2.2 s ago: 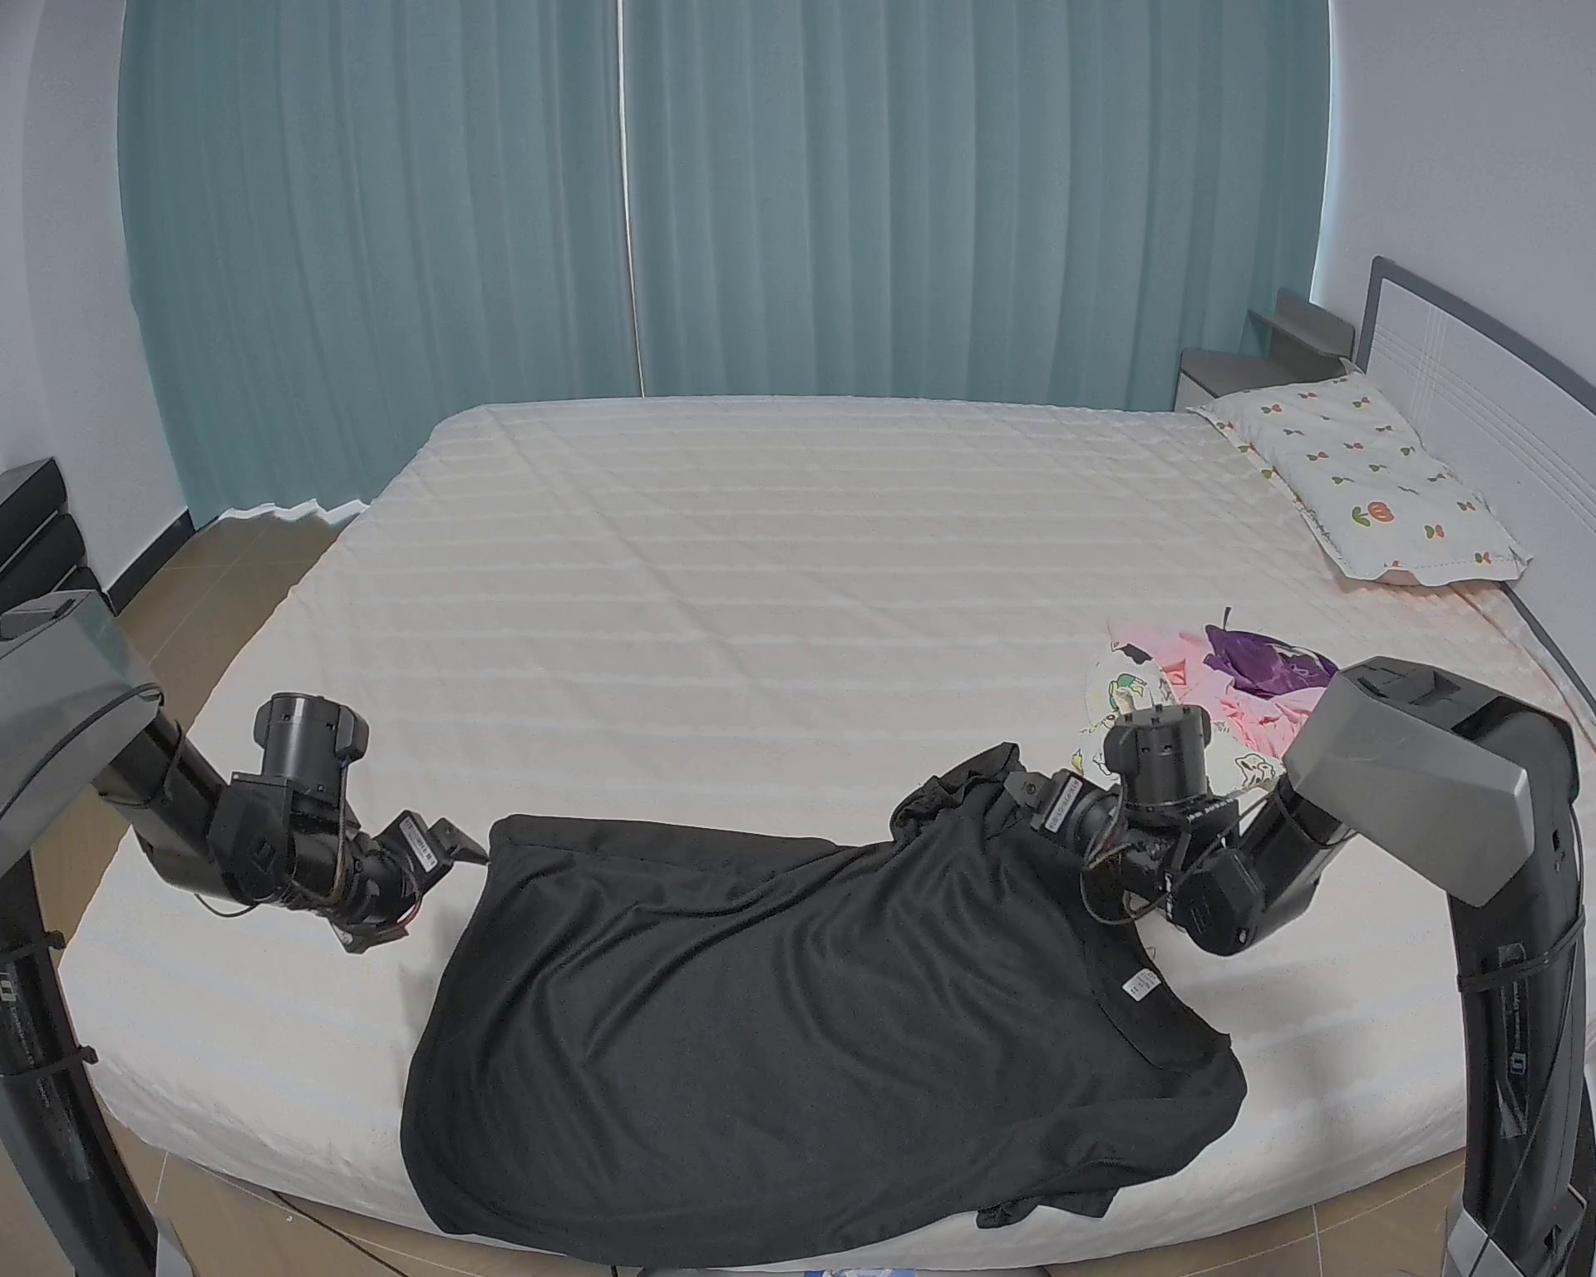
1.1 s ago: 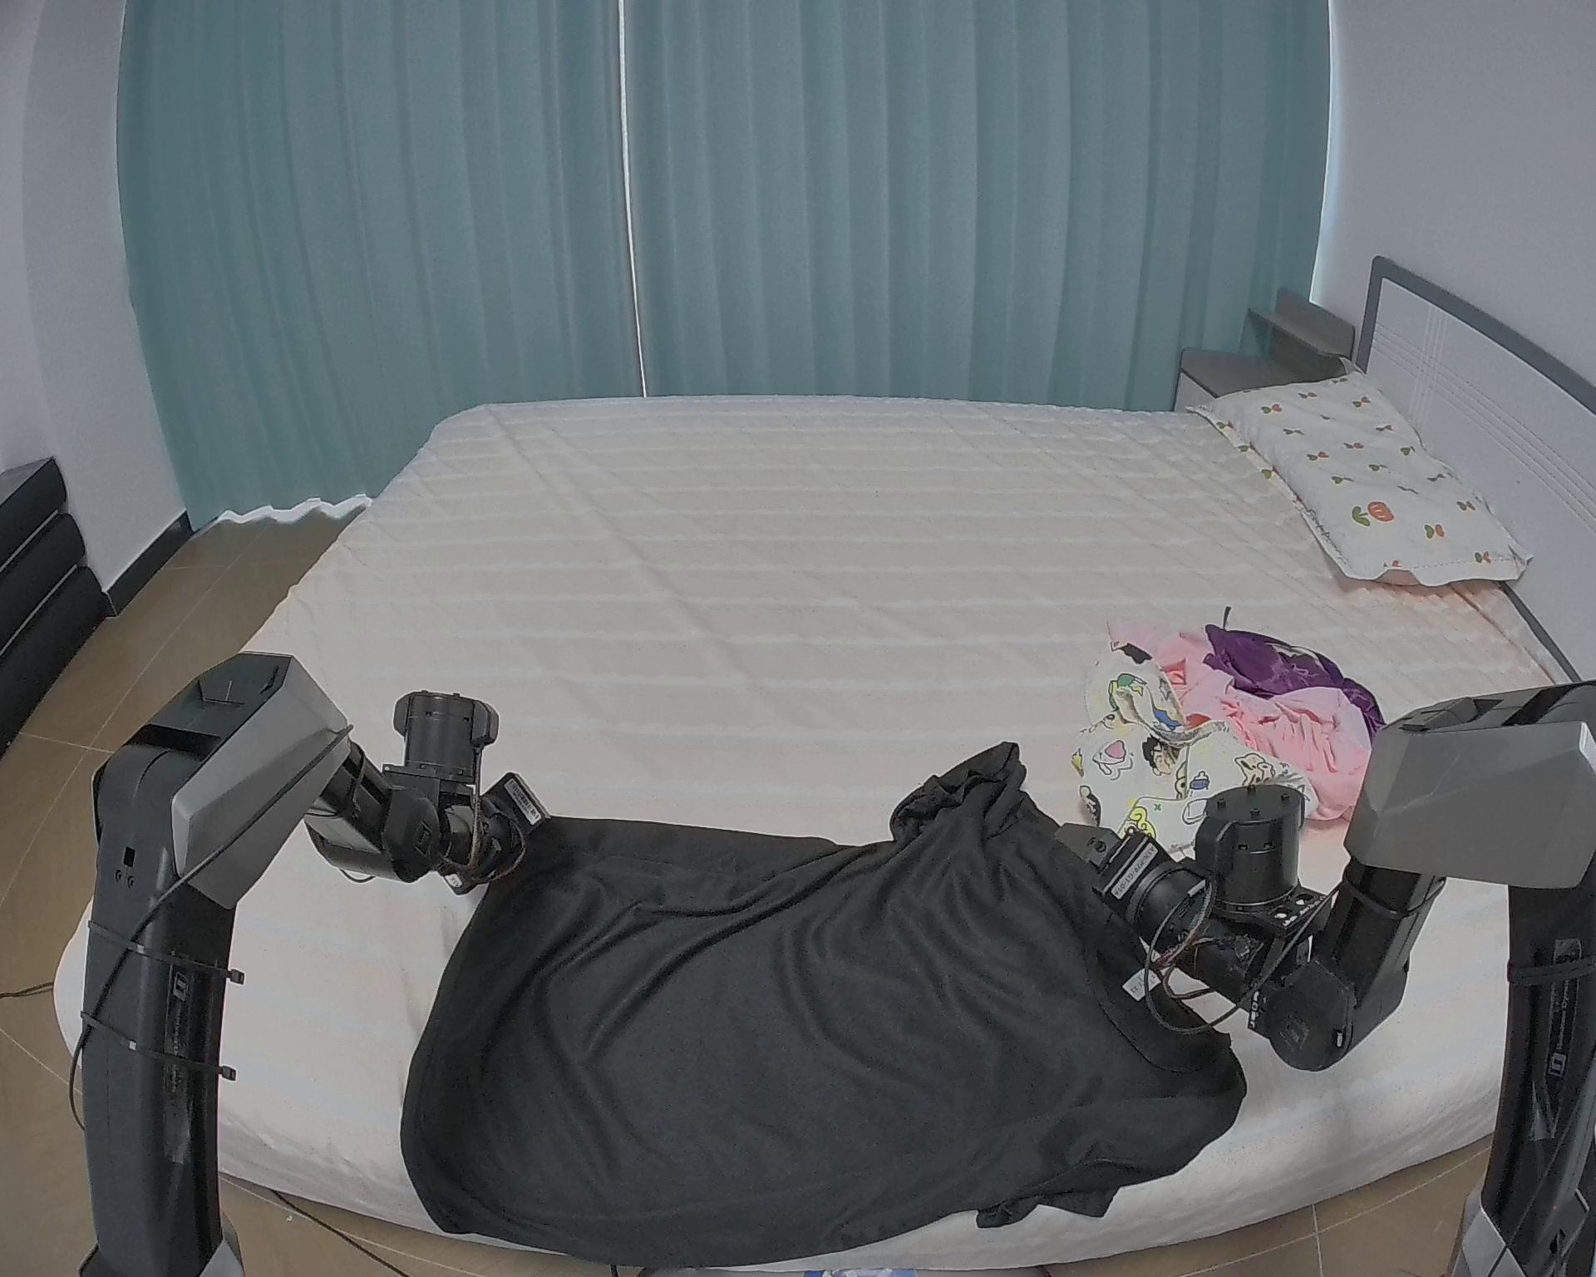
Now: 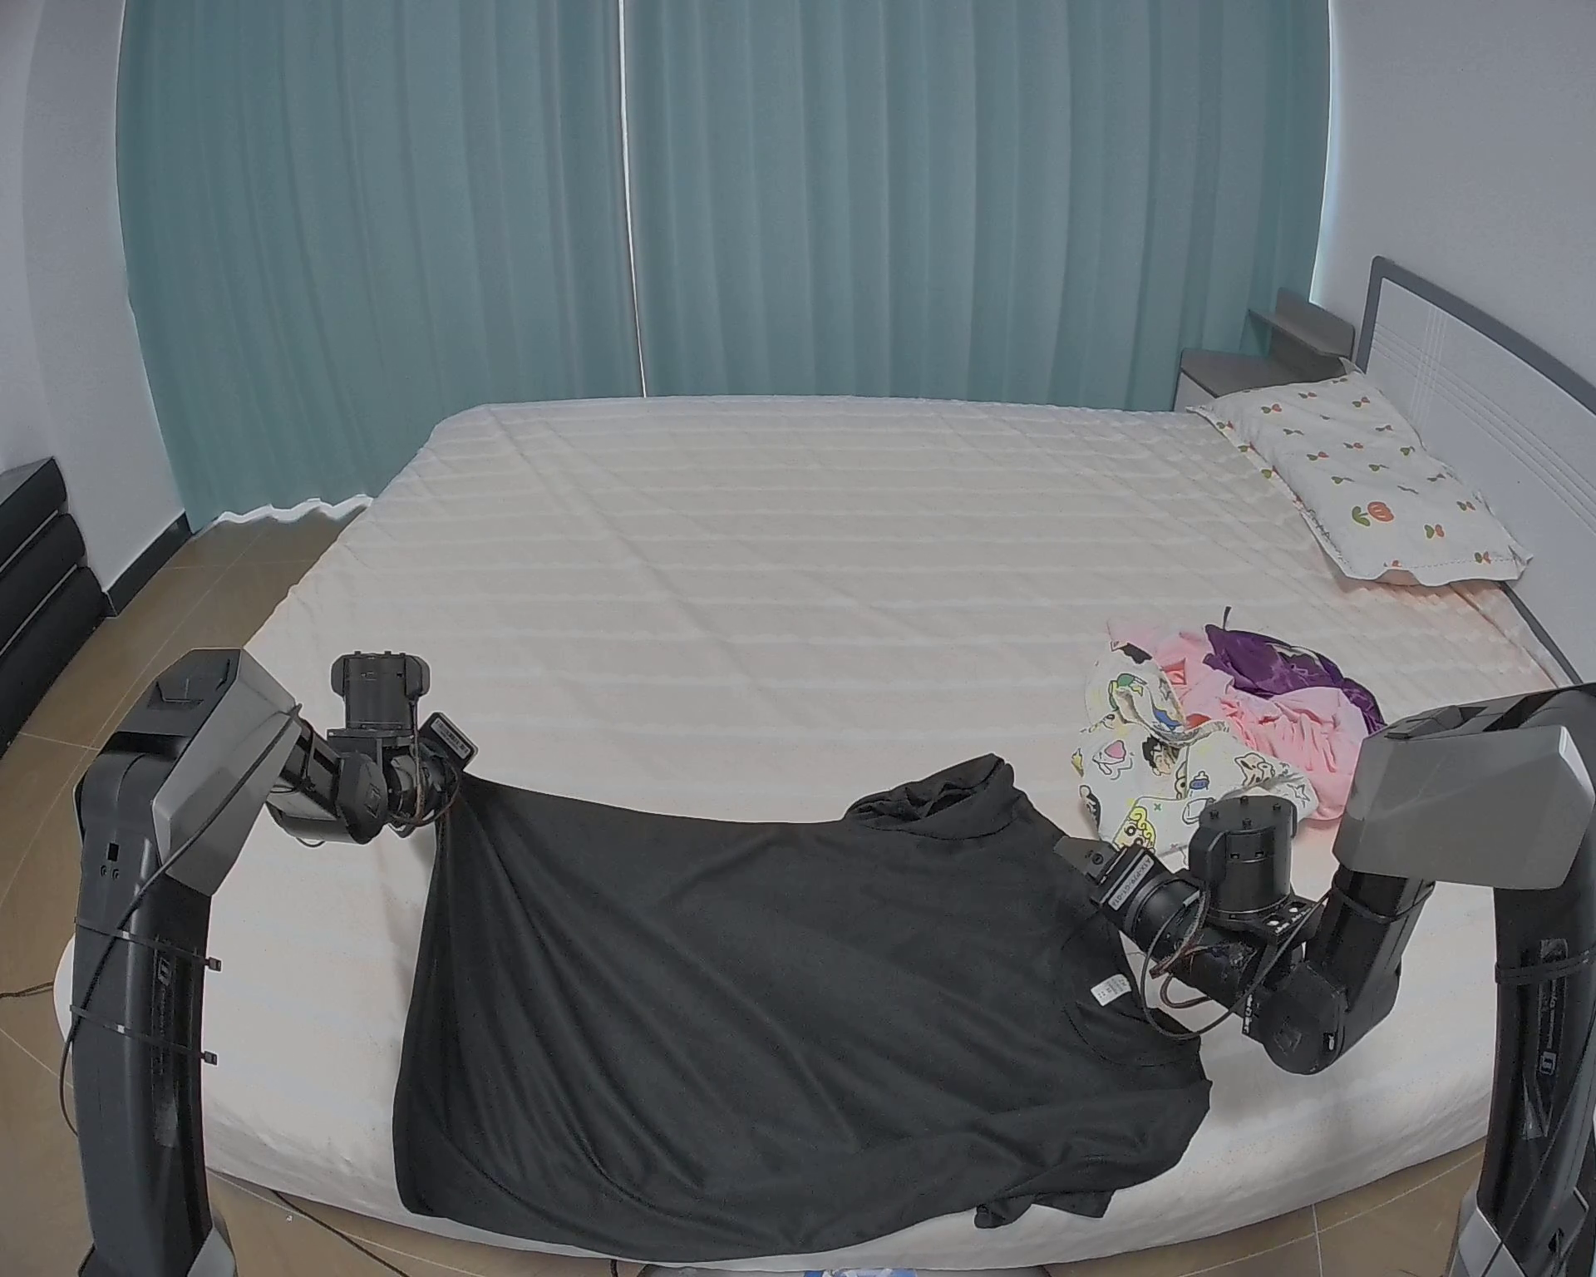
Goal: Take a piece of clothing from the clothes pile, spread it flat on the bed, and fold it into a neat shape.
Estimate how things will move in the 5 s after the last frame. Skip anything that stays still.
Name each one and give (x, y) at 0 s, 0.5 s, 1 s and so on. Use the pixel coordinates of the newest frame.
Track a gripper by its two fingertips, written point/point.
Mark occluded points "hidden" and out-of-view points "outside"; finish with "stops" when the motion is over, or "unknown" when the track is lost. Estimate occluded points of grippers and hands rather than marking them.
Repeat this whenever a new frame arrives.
black T-shirt: (778, 1015) (772, 1014) (768, 1013) (772, 1009) (777, 1000) (776, 995) (777, 995) (778, 995) (778, 953) (778, 943) (779, 930)
robot's left gripper: (440, 768)/(444, 764) (433, 766)/(436, 762) (433, 772)/(437, 768) (434, 770)/(437, 766) (435, 740)/(438, 735) (435, 766)/(467, 719) (416, 791)/(465, 714) (411, 876)/(469, 794) (388, 1032)/(473, 978) (378, 1098)/(477, 1076) (389, 1093)/(489, 1085)
robot's right gripper: (1071, 838)/(1137, 902) (1067, 868)/(1141, 914) (1048, 853)/(1114, 893) (1089, 824)/(1093, 827) (1107, 761)/(1110, 764) (1071, 761)/(1124, 801) (1078, 736)/(1143, 788) (1083, 828)/(1154, 879) (1091, 908)/(1162, 958) (1090, 929)/(1160, 980) (1090, 933)/(1160, 983)

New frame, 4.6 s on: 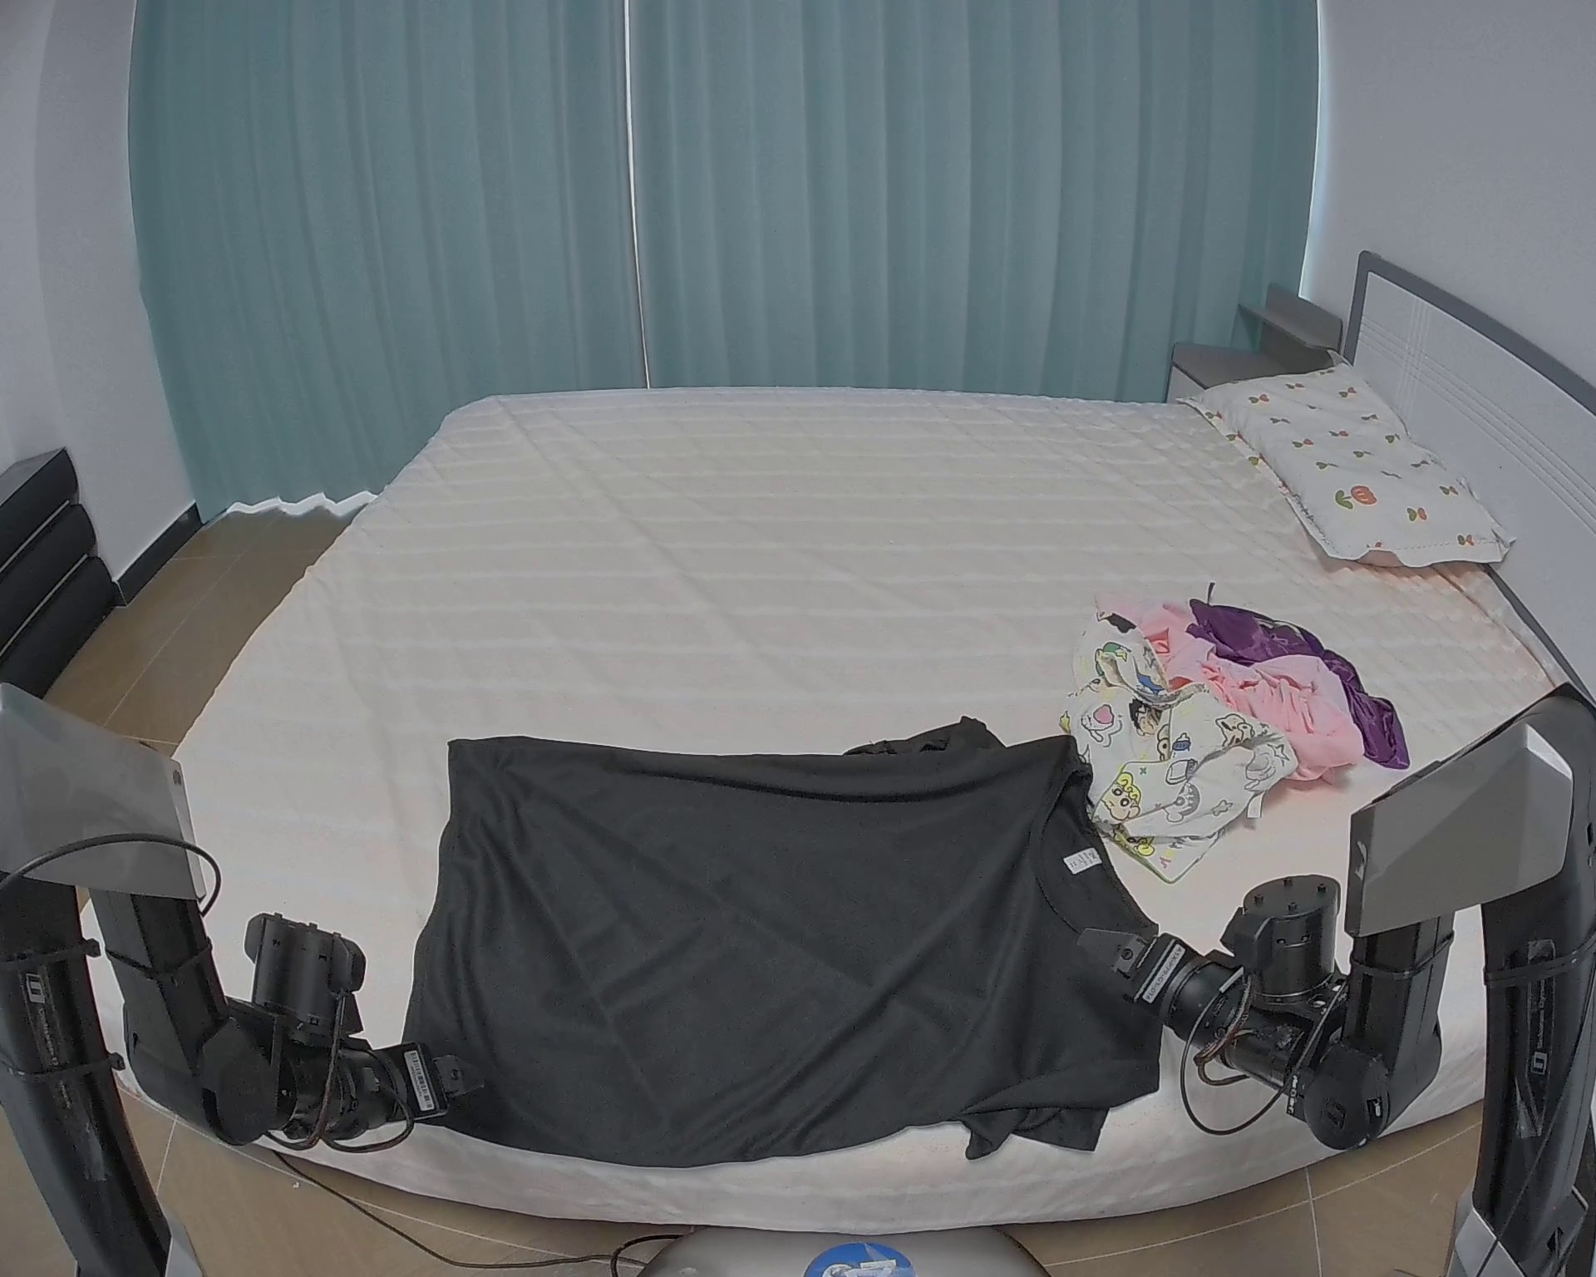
black T-shirt: (778, 943) (779, 927) (780, 911) stops
robot's left gripper: (381, 1098)/(480, 1080) (390, 1106)/(490, 1100) (401, 1101)/(496, 1082) (416, 1068)/(505, 1038) (440, 1052)/(446, 1050) (417, 1066)/(422, 1065) stops
robot's right gripper: (1090, 931)/(1160, 981) (1089, 933)/(1160, 983) (1089, 933)/(1159, 983) (1087, 932)/(1158, 982) (1086, 937)/(1157, 986) (1072, 981)/(1145, 1023) (1047, 1075)/(1134, 1086) (1042, 1068)/(1099, 1071) (1092, 1095)/(1097, 1095) (1135, 1105)/(1139, 1105) (1114, 1150)/(1146, 1147)

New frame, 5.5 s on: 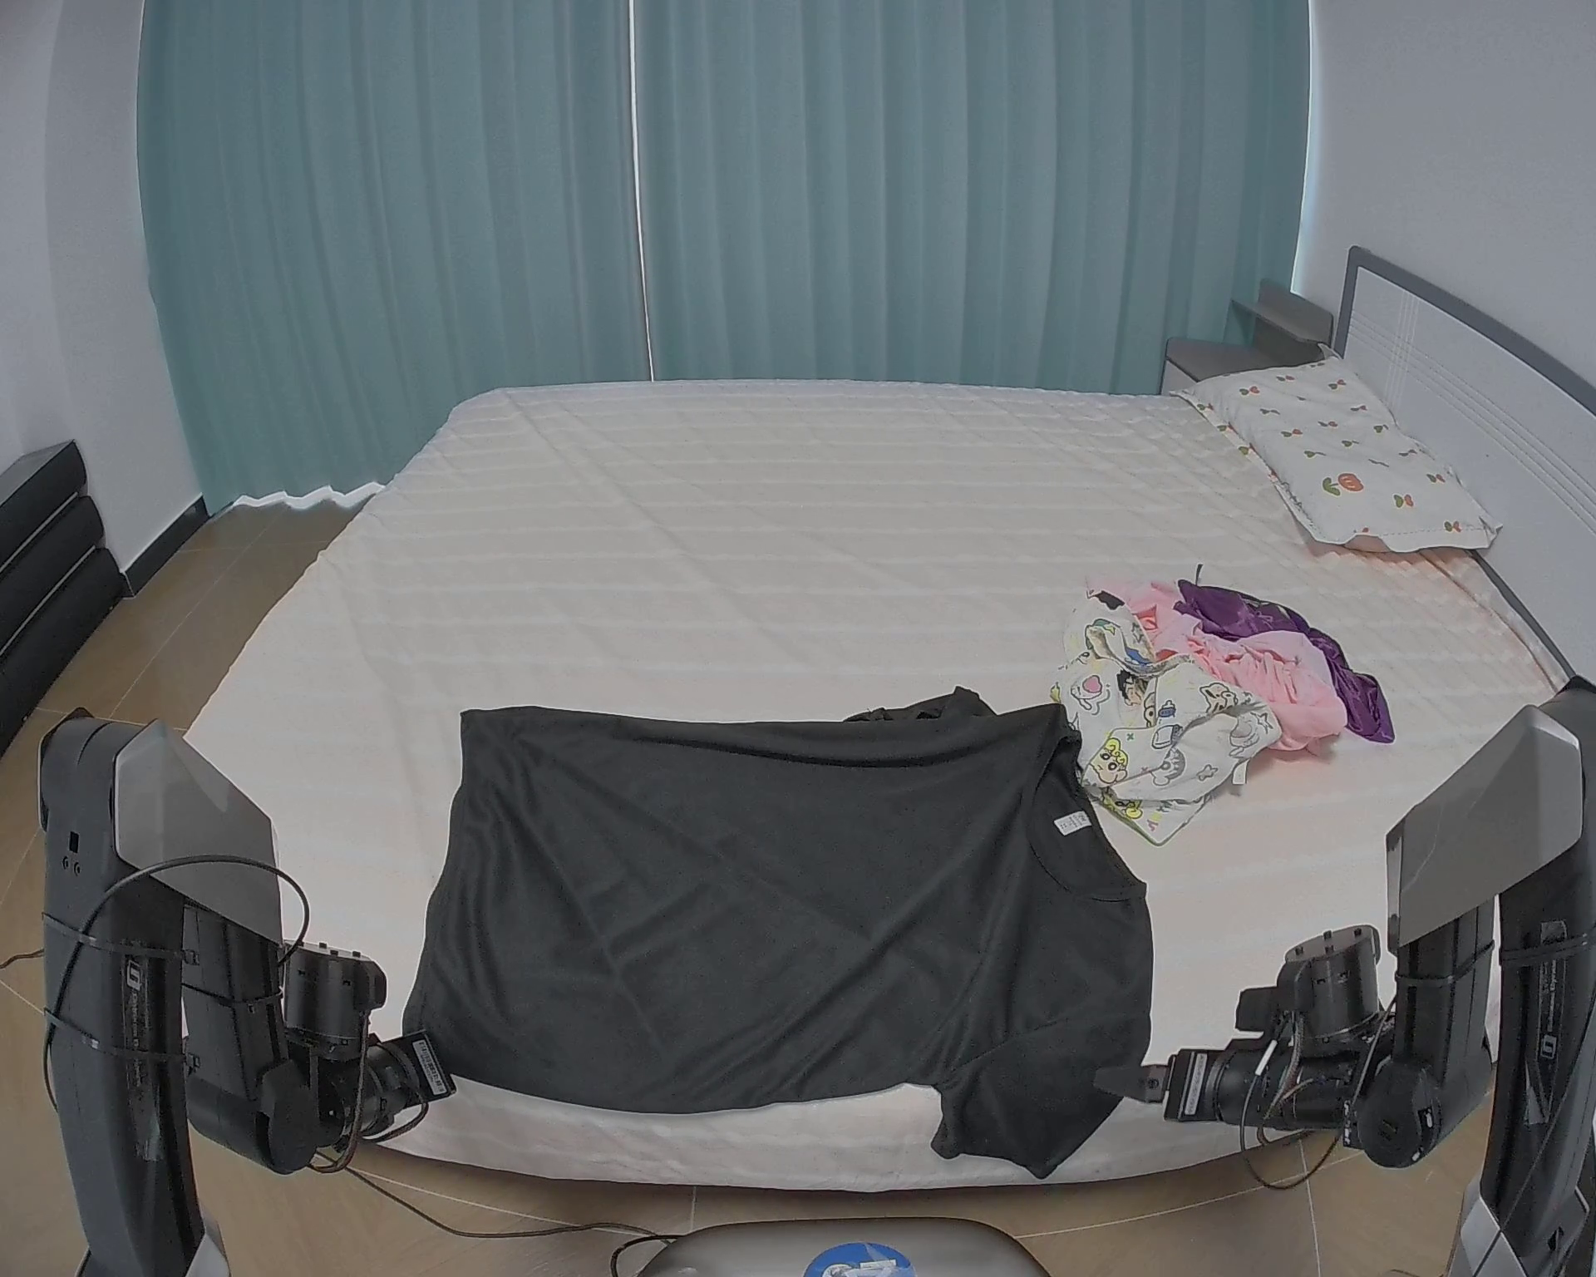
black T-shirt: (790, 910) (790, 910) (793, 911) (795, 912) (795, 913) (798, 914) (812, 921) (834, 937) (846, 978) (850, 1013) (847, 1025)
robot's left gripper: (416, 1064)/(421, 1062) (416, 1065)/(422, 1063) (416, 1066)/(421, 1064) (414, 1072)/(423, 1070) (355, 1055)/(450, 1031) (352, 997)/(442, 965) (346, 991)/(434, 957) (356, 988)/(440, 949) (360, 985)/(444, 946) (381, 992)/(460, 945) (412, 1014)/(489, 962)
robot's right gripper: (1103, 1058)/(1187, 1063) (1098, 962)/(1172, 981) (1157, 980)/(1161, 982) (1174, 989)/(1181, 991) (1137, 955)/(1206, 998) (1139, 951)/(1204, 1000) (1137, 954)/(1202, 1003) (1128, 959)/(1195, 1008) (1115, 879)/(1179, 931) (1061, 717)/(1133, 775) (1022, 728)/(1104, 765)

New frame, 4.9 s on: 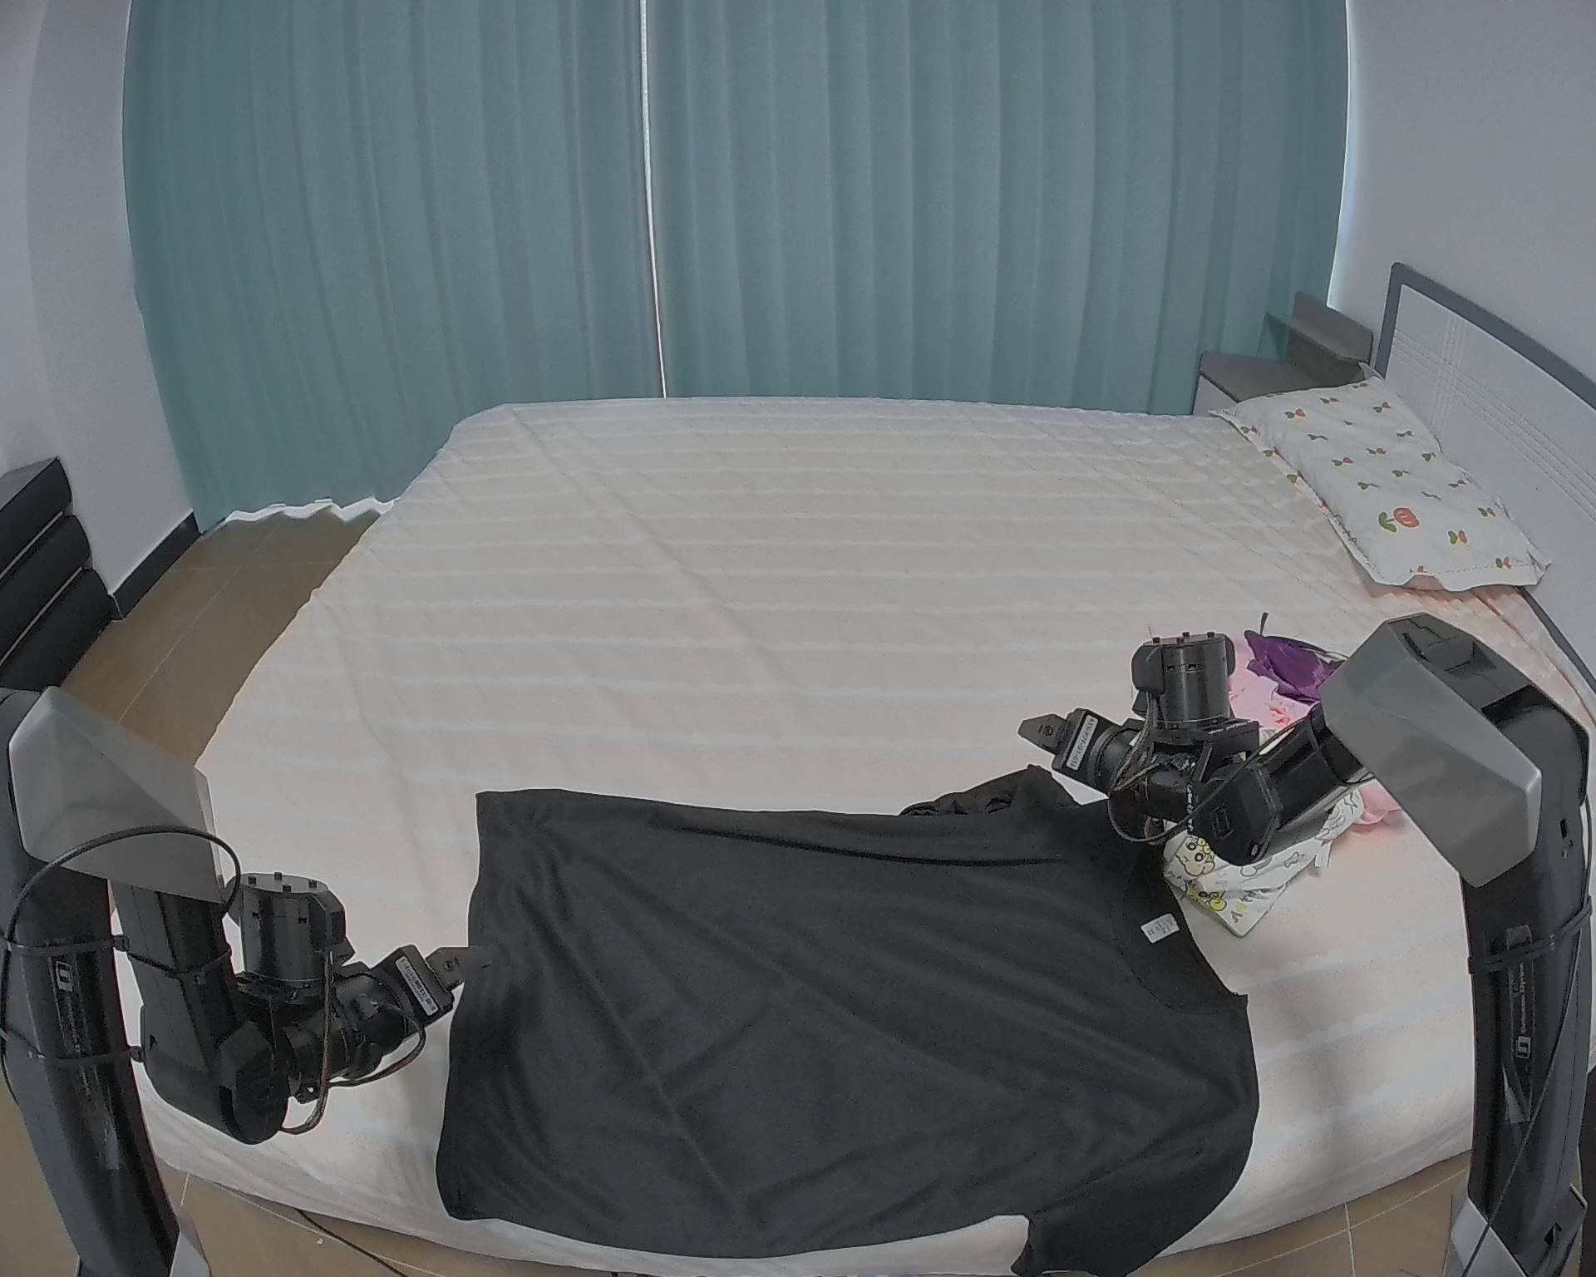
black T-shirt: (848, 1025) (844, 1025) (845, 1018) (849, 1007) (853, 995) (849, 999) (848, 1000) (848, 1000) (852, 1000) (853, 1000) (850, 968)
robot's right gripper: (1027, 723)/(1109, 763) (1004, 740)/(1088, 768) (984, 758)/(1068, 782) (1028, 743)/(1032, 745) (1053, 641)/(1057, 643) (1039, 667)/(1111, 708) (1052, 712)/(1126, 747) (1104, 755)/(1111, 758) (1127, 740)/(1150, 752) (1105, 718)/(1176, 765) (1132, 833)/(1201, 893)

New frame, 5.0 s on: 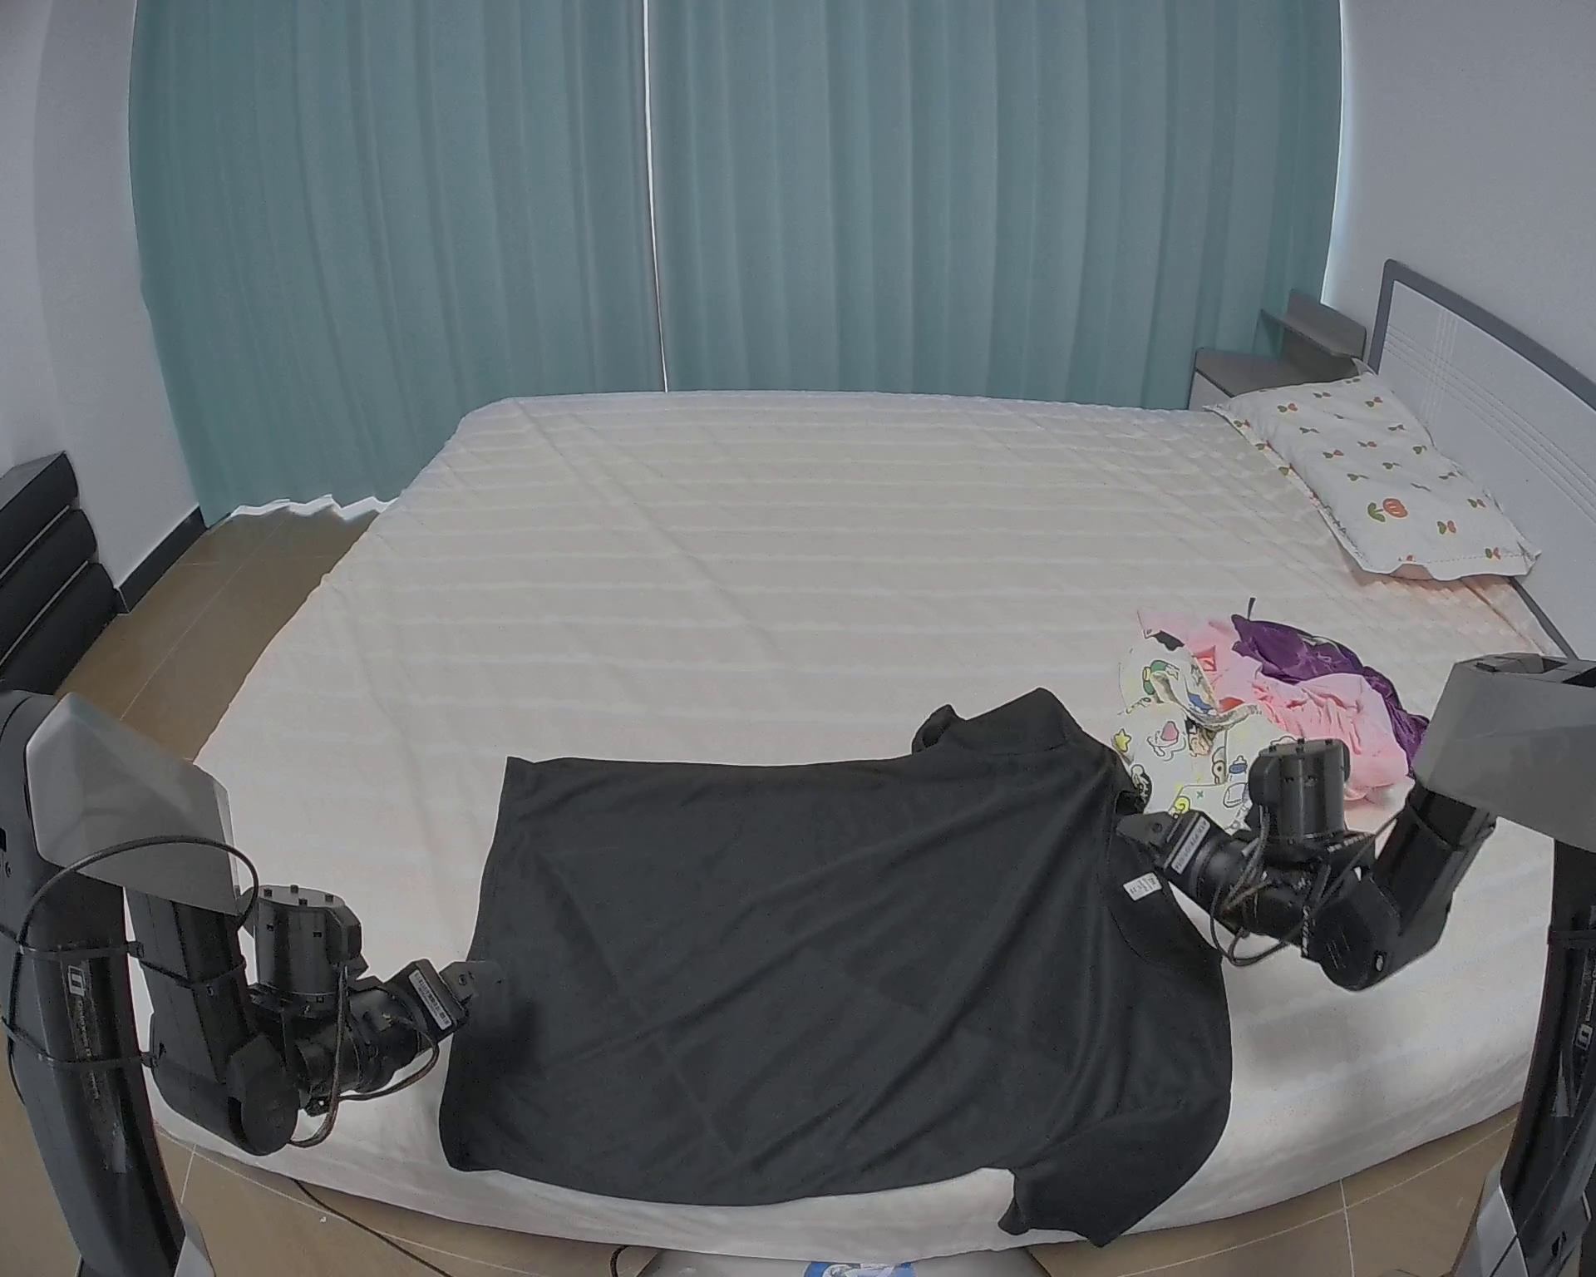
black T-shirt: (850, 968) (848, 913) (848, 909) (848, 908) (851, 906) (853, 905) (851, 900) (849, 890) stops
robot's left gripper: (423, 1030)/(500, 979) (437, 1085)/(531, 1072) (456, 1085)/(554, 1081) (475, 1079)/(549, 1075) (494, 1056)/(499, 1055) (497, 1025)/(502, 1023) (502, 1029)/(507, 1026) (500, 1017)/(504, 1015) stops
robot's right gripper: (1132, 833)/(1201, 893) (1157, 882)/(1215, 950) (1152, 893)/(1211, 961) (1147, 897)/(1207, 964) (1139, 919)/(1202, 982) (1144, 978)/(1218, 1017) (1153, 992)/(1225, 1026) (1186, 916)/(1190, 918) (1145, 838)/(1177, 855) (1166, 914)/(1237, 953) (1148, 1029)/(1226, 1063)

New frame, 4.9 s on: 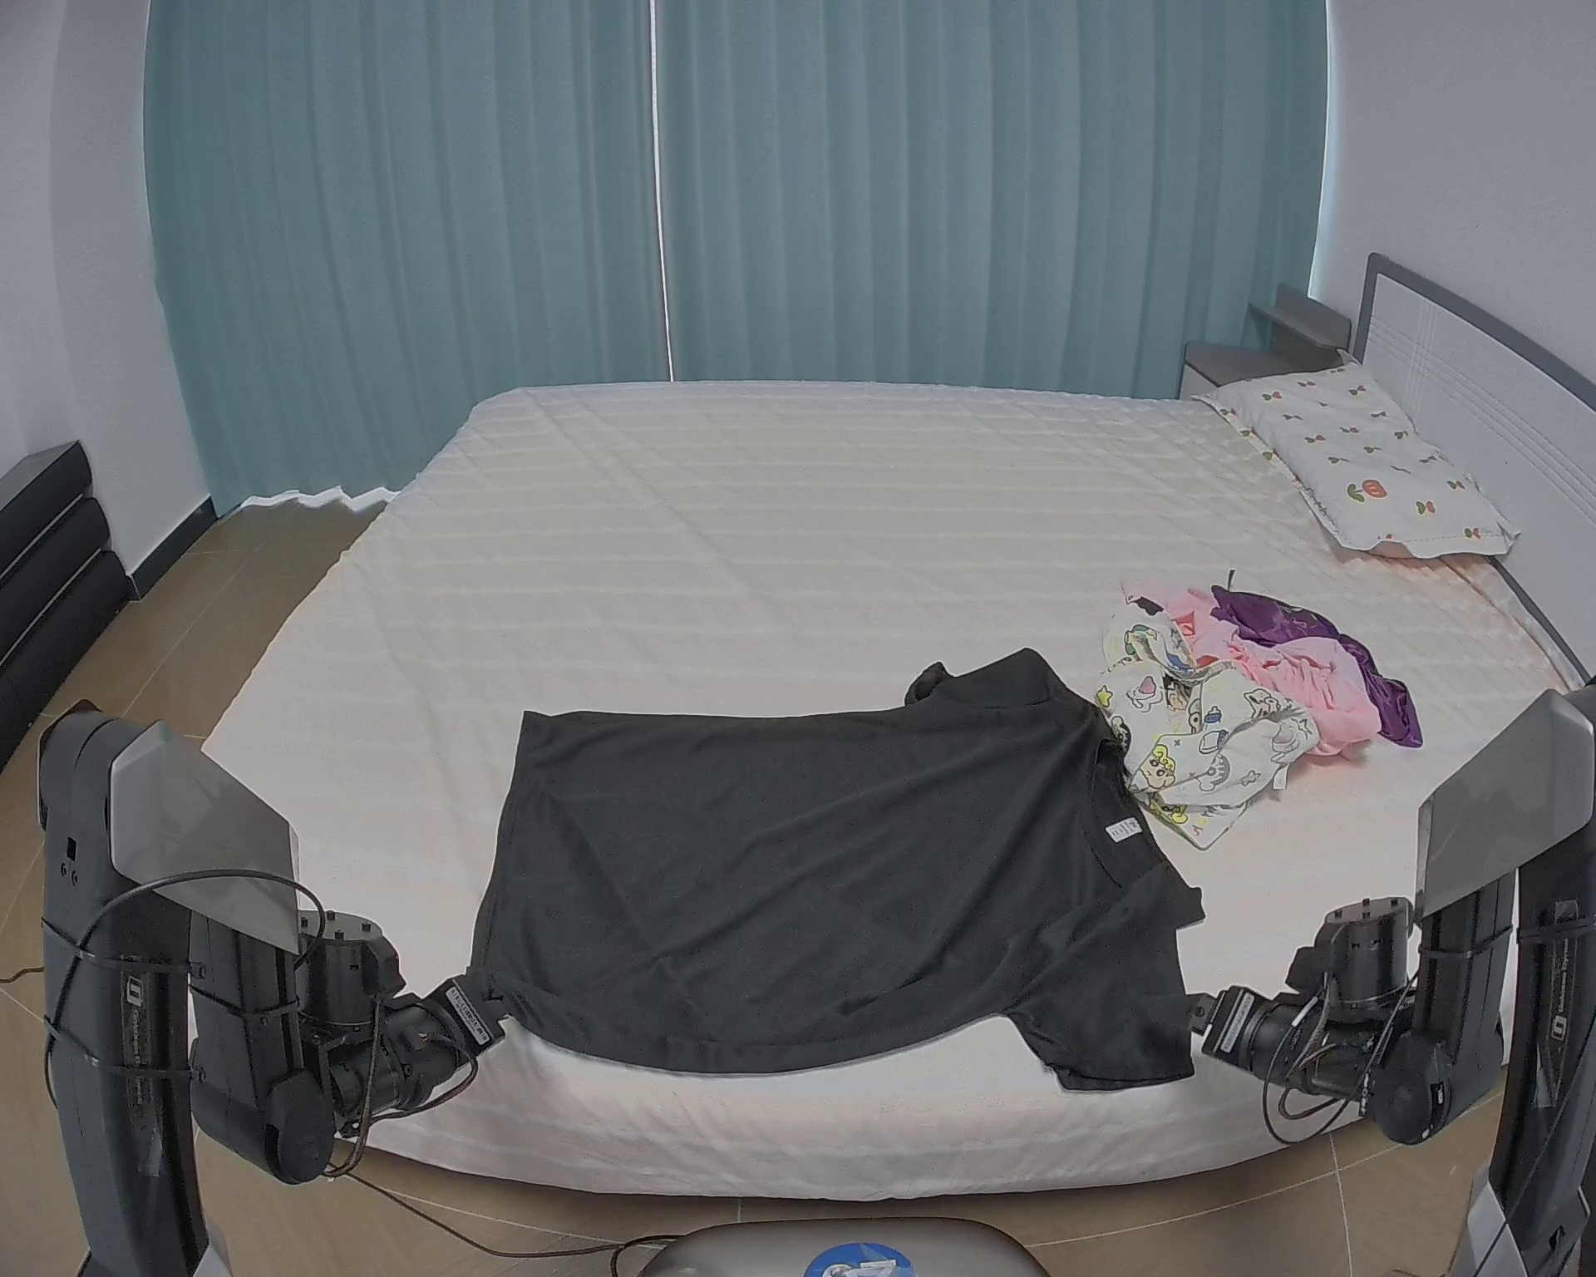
black T-shirt: (845, 878) (845, 878) (847, 879) (848, 880) (851, 892) (850, 904) (842, 920) (835, 937) (833, 926) (833, 909) (833, 895)
robot's left gripper: (500, 1010)/(504, 1008) (500, 1010)/(504, 1007) (500, 1011)/(504, 1008) (498, 1013)/(502, 1010) (471, 1012)/(476, 1010) (437, 1041)/(443, 1040) (418, 1063)/(424, 1063) (411, 1115)/(417, 1116) (407, 1136)/(414, 1137) (424, 1033)/(430, 1033) (427, 953)/(433, 951)
robot's right gripper: (1154, 1009)/(1229, 1044) (1127, 1054)/(1205, 1096) (1143, 1031)/(1185, 1061) (1190, 1062)/(1194, 1065) (1222, 1106)/(1227, 1108) (1216, 1139)/(1221, 1141) (1220, 1172)/(1226, 1174) (1234, 1181)/(1240, 1182) (1241, 1183)/(1246, 1184) (1243, 1051)/(1248, 1053) (1231, 931)/(1236, 933)

